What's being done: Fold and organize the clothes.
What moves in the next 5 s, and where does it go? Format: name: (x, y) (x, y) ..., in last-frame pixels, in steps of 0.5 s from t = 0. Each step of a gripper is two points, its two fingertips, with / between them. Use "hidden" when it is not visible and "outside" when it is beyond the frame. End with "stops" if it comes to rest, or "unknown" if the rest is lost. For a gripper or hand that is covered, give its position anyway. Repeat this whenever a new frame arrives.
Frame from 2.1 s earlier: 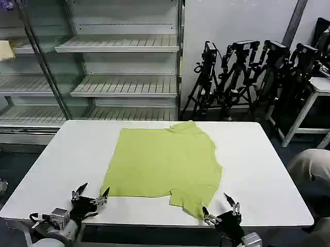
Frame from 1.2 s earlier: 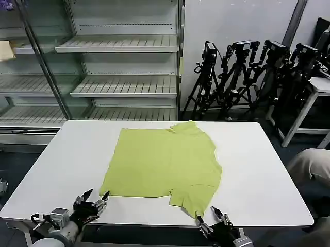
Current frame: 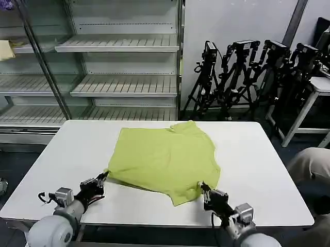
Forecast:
lime green T-shirt: (166, 160) (165, 154) (165, 151) (165, 150) (165, 150) (165, 150) (165, 150) (165, 150) (164, 150) (164, 154) (163, 164)
robot's left gripper: (107, 175)/(107, 175) (112, 162)/(112, 162) (115, 158)/(115, 158) (117, 154)/(117, 154) (108, 154)/(123, 154) (106, 151)/(121, 152) (103, 161)/(119, 163) (111, 167)/(111, 167) (113, 168)/(113, 168) (112, 170)/(113, 170) (110, 184)/(110, 184)
robot's right gripper: (199, 176)/(199, 176) (199, 162)/(199, 162) (200, 151)/(200, 151) (200, 148)/(200, 148) (192, 151)/(207, 147) (197, 151)/(213, 147) (201, 165)/(217, 161) (209, 171)/(209, 171) (209, 171)/(209, 171) (210, 173)/(210, 173) (214, 185)/(214, 185)

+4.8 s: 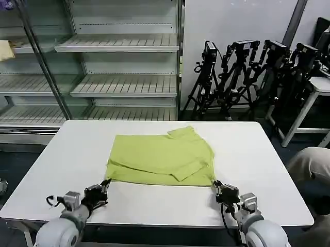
lime green T-shirt: (163, 158) (162, 171) (161, 178) stops
robot's left gripper: (111, 177)/(111, 177) (107, 193)/(107, 193) (91, 199)/(111, 202) (88, 176)/(108, 181) (98, 153)/(115, 158) (103, 143)/(119, 146) (104, 145)/(119, 148) (104, 146)/(118, 148) (112, 150)/(112, 150) (115, 150)/(115, 151) (111, 148)/(112, 148)
robot's right gripper: (212, 179)/(212, 179) (215, 194)/(215, 194) (208, 200)/(227, 193) (206, 166)/(225, 161) (195, 141)/(212, 138) (186, 135)/(201, 134) (182, 138)/(197, 137) (184, 138)/(191, 138) (186, 140)/(186, 140) (186, 140)/(186, 140) (191, 140)/(191, 140)

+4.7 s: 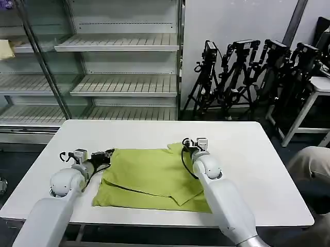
lime green T-shirt: (161, 179) (161, 181) (160, 184) (160, 186) (160, 187) (160, 188) (160, 188) (160, 188) (160, 188) (145, 186) (126, 184)
robot's left gripper: (115, 150)/(115, 150) (112, 150)/(112, 150) (113, 158)/(113, 158) (113, 166)/(114, 166) (110, 167)/(110, 167) (103, 168)/(120, 173) (98, 166)/(116, 170) (100, 175)/(115, 175) (112, 180)/(113, 180) (112, 180)/(112, 180) (87, 174)/(87, 174)
robot's right gripper: (186, 141)/(186, 141) (194, 142)/(194, 142) (197, 153)/(197, 153) (199, 158)/(199, 158) (199, 161)/(199, 161) (191, 165)/(208, 162) (197, 164)/(215, 160) (205, 167)/(223, 163) (206, 168)/(225, 164) (205, 169)/(224, 165) (203, 169)/(222, 165)

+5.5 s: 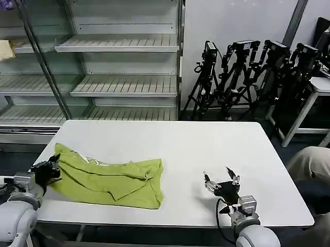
lime green T-shirt: (107, 182) (122, 183) (129, 184) (130, 184) (131, 184) (131, 184) (131, 184) (134, 184) (119, 182) (80, 176) (72, 174)
robot's left gripper: (56, 157)/(56, 157) (103, 158)/(104, 158) (136, 166)/(136, 166) (138, 163)/(156, 169) (140, 153)/(158, 158) (108, 159)/(126, 161) (111, 177)/(111, 177) (113, 179)/(113, 179) (110, 176)/(111, 176) (53, 160)/(53, 160) (72, 148)/(73, 148)

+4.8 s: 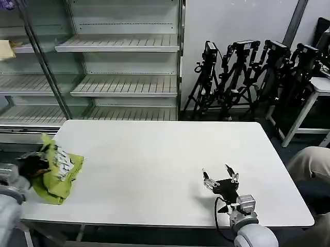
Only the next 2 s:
lime green T-shirt: (56, 171) (96, 177) (137, 183) (147, 186) (148, 186)
robot's left gripper: (43, 146)/(43, 146) (120, 159)/(120, 159) (153, 160)/(172, 168) (169, 151)/(189, 159) (118, 141)/(137, 148)
robot's right gripper: (203, 166)/(222, 162) (207, 166)/(226, 162) (208, 157)/(227, 153) (209, 147)/(229, 142) (204, 145)/(223, 140)

